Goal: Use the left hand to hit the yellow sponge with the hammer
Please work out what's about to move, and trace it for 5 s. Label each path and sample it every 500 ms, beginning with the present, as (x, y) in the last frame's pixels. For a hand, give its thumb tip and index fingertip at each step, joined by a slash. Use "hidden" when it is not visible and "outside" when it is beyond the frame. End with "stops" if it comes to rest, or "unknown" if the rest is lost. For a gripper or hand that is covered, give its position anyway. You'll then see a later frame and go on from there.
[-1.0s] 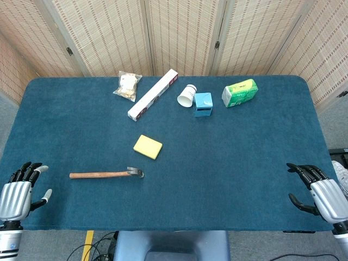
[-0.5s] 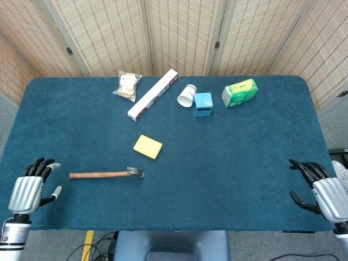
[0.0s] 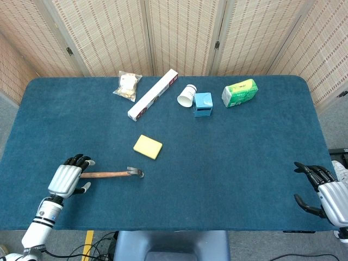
wooden-handled claw hammer: (109, 174) (109, 174) (109, 174) (109, 174) (109, 174) (108, 172) (109, 163) (112, 146) (114, 144) (113, 143) (110, 148)
left robot hand: (90, 183)/(94, 163) (105, 182)/(110, 164) (112, 179)/(117, 166) (115, 178)/(119, 168) (115, 176)/(119, 169) (116, 174)/(120, 168) (118, 166)/(122, 160) (122, 150)/(127, 144) (124, 147)/(128, 141) (123, 146)/(126, 140) (121, 151)/(123, 145)
right robot hand: (295, 195)/(295, 170) (298, 196)/(297, 171) (300, 195)/(299, 171) (301, 196)/(300, 171) (302, 196)/(301, 172) stops

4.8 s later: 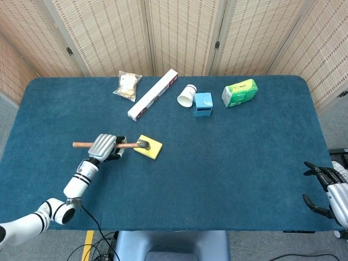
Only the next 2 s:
wooden-handled claw hammer: (113, 145) (107, 152) (105, 160) (107, 164) (107, 164)
left robot hand: (123, 148)/(126, 142) (117, 155)/(119, 150) (113, 166)/(118, 153) (104, 175)/(108, 145) (91, 173)/(89, 138)

